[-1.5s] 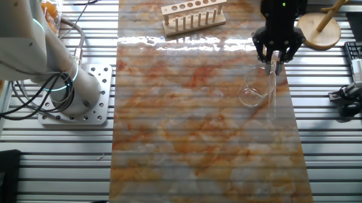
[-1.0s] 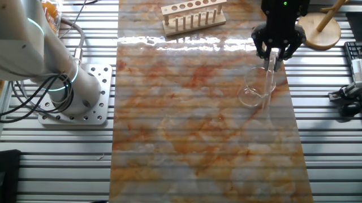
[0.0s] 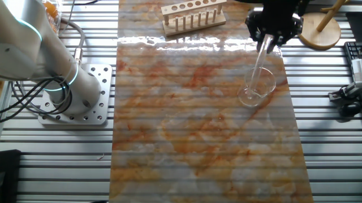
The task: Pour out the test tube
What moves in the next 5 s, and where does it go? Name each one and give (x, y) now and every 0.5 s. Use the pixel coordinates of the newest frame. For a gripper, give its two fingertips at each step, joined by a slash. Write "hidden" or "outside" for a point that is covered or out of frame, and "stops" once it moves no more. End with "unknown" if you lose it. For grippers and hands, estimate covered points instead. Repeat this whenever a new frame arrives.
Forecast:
clear glass test tube: (259, 67) (255, 56) (252, 45) (250, 36) (249, 32) (249, 29) stops
gripper: (261, 49)/(266, 50) (256, 34)/(261, 35) (253, 22)/(258, 22) (252, 15)/(257, 15) (250, 13)/(255, 13) (250, 13)/(255, 12) (248, 12)/(253, 11) stops

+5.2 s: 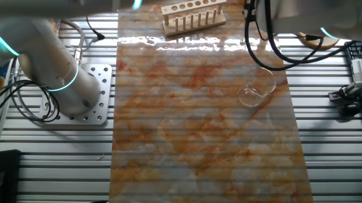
clear glass test tube: (247, 30) (244, 32) (239, 34) (230, 35) (224, 36) (221, 38) (218, 39) hidden hidden hidden hidden
gripper: (248, 11)/(252, 10) (247, 11)/(252, 10) (246, 7)/(251, 6) outside outside outside outside outside outside outside outside

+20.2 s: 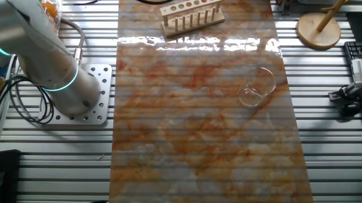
gripper: outside outside outside (210, 9)/(210, 9) (219, 42)/(219, 42) (219, 48)/(219, 48) (225, 52)/(225, 52) (225, 56)/(225, 56) (227, 56)/(227, 56) (223, 53)/(223, 53) (225, 65)/(225, 65)

